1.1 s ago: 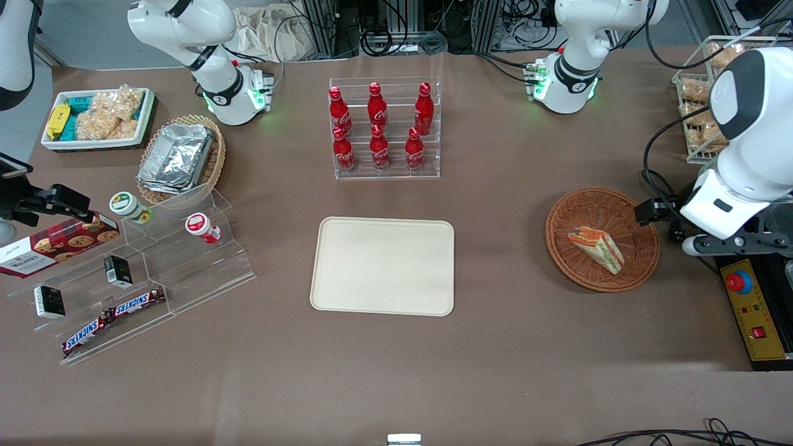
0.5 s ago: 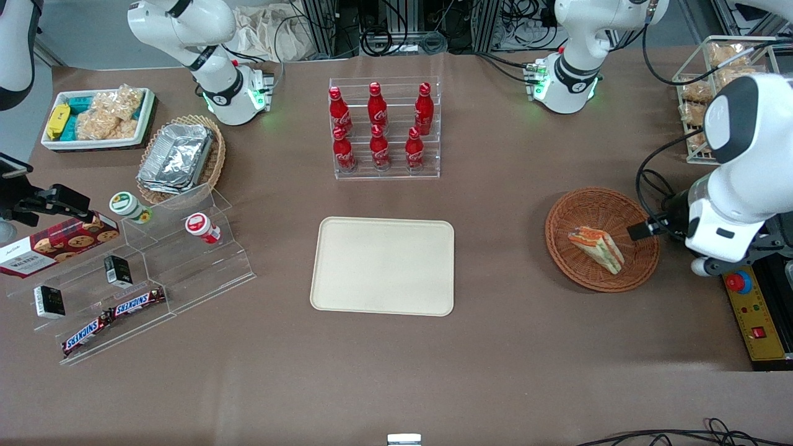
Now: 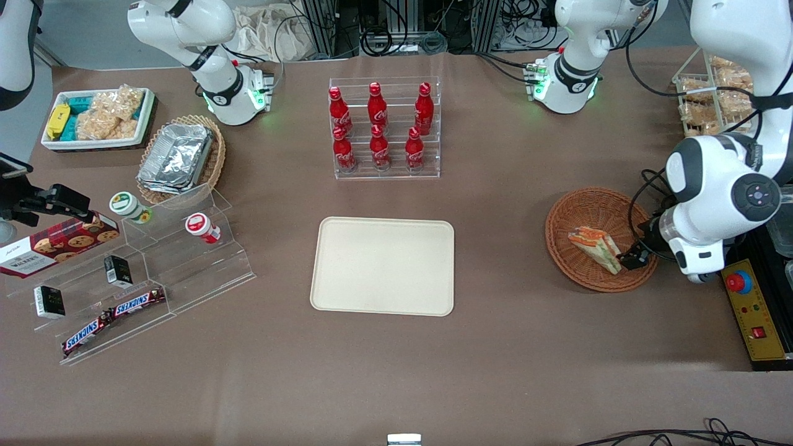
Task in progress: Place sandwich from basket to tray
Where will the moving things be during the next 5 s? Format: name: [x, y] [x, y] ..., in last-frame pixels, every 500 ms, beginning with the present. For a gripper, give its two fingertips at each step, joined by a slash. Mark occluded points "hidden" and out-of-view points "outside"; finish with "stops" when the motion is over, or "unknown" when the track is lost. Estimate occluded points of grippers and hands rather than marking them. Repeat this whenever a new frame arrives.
wrapped triangular sandwich: [597, 249] [597, 248] [596, 246] [596, 244] [611, 234] [598, 234] [537, 251] [476, 267] [433, 275] [426, 270] [426, 271]
gripper: [629, 263]/[647, 234] [615, 265]/[629, 234] [607, 259]/[620, 229] [598, 253]/[610, 230] [607, 242]/[614, 232] [624, 226]/[632, 221] [567, 231]/[577, 231] [460, 264]/[468, 265] [427, 263]/[434, 264] [419, 266]/[435, 265] [417, 256]/[455, 255]

